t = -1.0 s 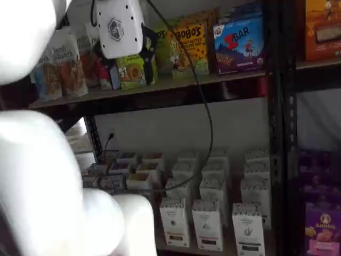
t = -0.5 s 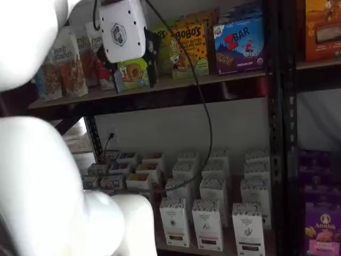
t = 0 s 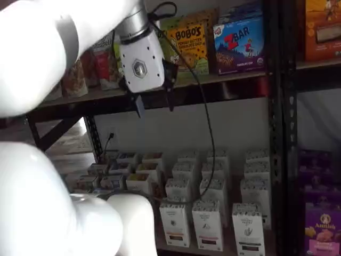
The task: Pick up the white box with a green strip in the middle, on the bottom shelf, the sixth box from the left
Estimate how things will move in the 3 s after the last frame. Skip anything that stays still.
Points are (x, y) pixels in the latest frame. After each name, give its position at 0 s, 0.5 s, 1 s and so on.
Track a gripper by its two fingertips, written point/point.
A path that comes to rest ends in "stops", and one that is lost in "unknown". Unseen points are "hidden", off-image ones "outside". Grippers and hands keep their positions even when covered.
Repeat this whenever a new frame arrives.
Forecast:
gripper: (143, 112)/(171, 106) (165, 147)/(192, 142) (179, 177)/(205, 174) (187, 196)/(212, 194) (196, 210)/(220, 209) (201, 215)/(223, 214) (210, 216)/(232, 216)

